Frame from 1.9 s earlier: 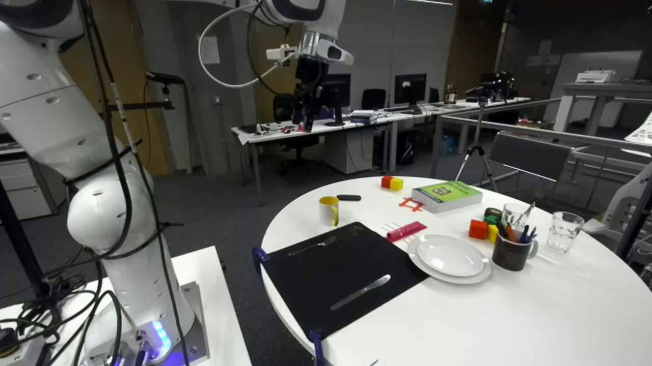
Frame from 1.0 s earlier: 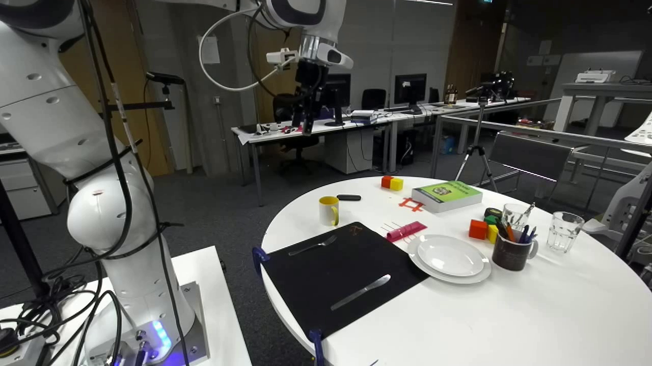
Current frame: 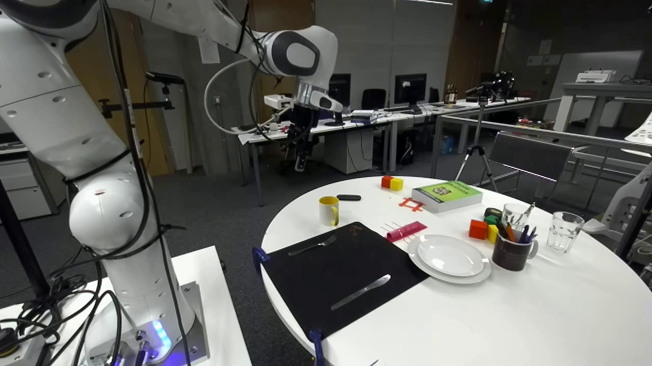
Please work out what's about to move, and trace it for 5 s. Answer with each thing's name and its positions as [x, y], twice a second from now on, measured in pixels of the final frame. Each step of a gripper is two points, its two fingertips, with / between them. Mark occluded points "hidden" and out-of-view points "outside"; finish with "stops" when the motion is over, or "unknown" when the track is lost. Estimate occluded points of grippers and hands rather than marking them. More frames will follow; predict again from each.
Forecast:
gripper: [300, 171]/[290, 162] [296, 186]/[288, 176] [294, 200]/[287, 189] [287, 216]/[278, 206] [287, 224]/[277, 216] [290, 225]/[283, 214] [290, 225]/[283, 214] [298, 226]/[295, 214] [304, 237]/[301, 225] [308, 242]/[304, 229] [311, 247]/[305, 234]

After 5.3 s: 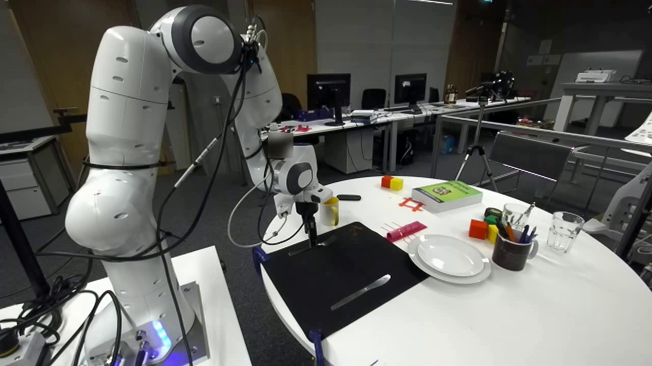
silver fork: [314, 245] [314, 245] [314, 245] [314, 245] [314, 246] [314, 246] [319, 240] [331, 230] [344, 222] [349, 219] [348, 219]
gripper: [314, 246]/[308, 232] [317, 245]/[312, 232] [321, 247]/[316, 236] [322, 248]/[317, 238] [320, 247]/[318, 244] [319, 247]/[318, 246] [325, 241]/[324, 240] [338, 229]/[337, 229] [352, 221]/[351, 221] stops

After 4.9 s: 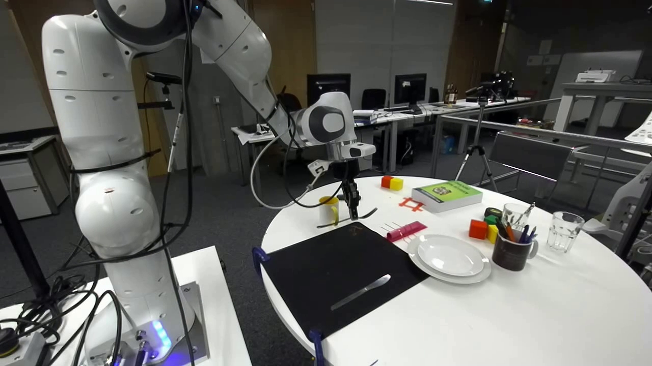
silver fork: [348, 219] [348, 220] [368, 218] [398, 217] [423, 218] [434, 227] [434, 234] [432, 237] [427, 245] [426, 248] [427, 250]
gripper: [356, 219]/[355, 219] [355, 220]/[355, 219] [377, 219]/[377, 218] [408, 218]/[407, 217] [430, 218]/[429, 217] [440, 230]/[440, 229] [439, 233]/[438, 232] [436, 238]/[435, 237] [431, 247]/[431, 246] [431, 250]/[431, 249] [432, 253]/[431, 252]

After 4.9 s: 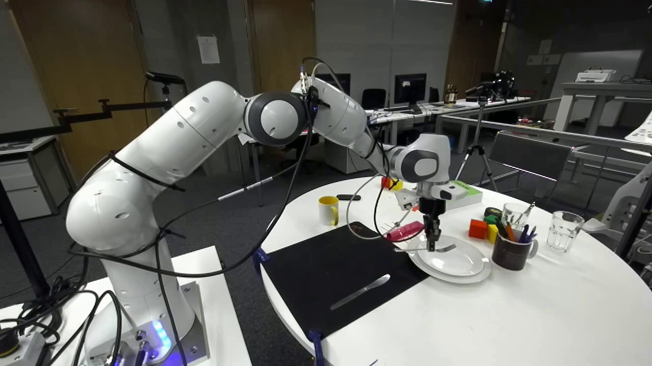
gripper: [431, 251]/[431, 250] [434, 256]/[433, 255] [435, 259]/[434, 255] [439, 258]/[433, 246] [439, 239]/[433, 225] [430, 222]/[425, 210] [414, 220]/[408, 209] [410, 224]/[401, 212] [399, 231]/[388, 216] [367, 243]/[359, 225] [364, 244]/[356, 226]

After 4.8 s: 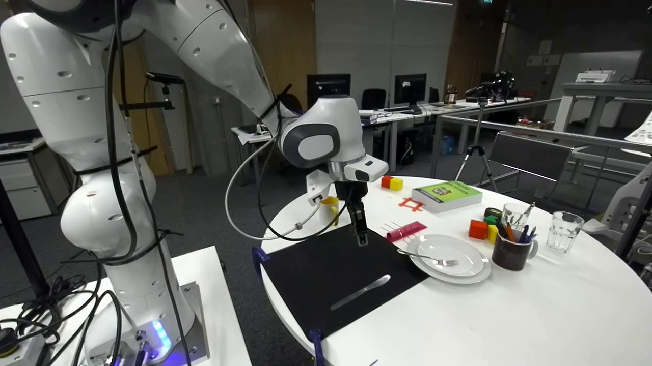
silver table knife: [361, 292] [361, 292] [361, 292] [361, 292] [361, 292] [361, 292] [362, 292] [364, 293] [366, 293] [378, 272] [393, 252]
gripper: [364, 243]/[357, 225] [361, 248]/[354, 229] [359, 259]/[348, 240] [360, 275]/[346, 255] [360, 290]/[346, 270] [360, 300]/[345, 279] [361, 303]/[345, 284] [360, 301]/[353, 293] [361, 298]/[358, 295] [372, 282]/[369, 279] [387, 257]/[383, 254]

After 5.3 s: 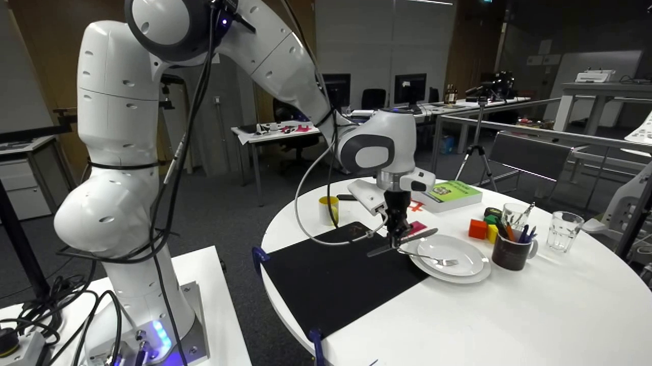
silver table knife: [402, 242] [410, 234] [418, 237] [423, 240] [425, 242] [426, 246] [428, 252] stops
gripper: [396, 247]/[393, 244] [402, 236]/[401, 233] [407, 240]/[406, 237] [416, 241]/[416, 238] [418, 245]/[418, 242] [417, 246]/[416, 244] [420, 252]/[419, 249] [421, 254]/[420, 251] [425, 254]/[421, 241] [434, 231]/[426, 213] [432, 211]/[420, 194]

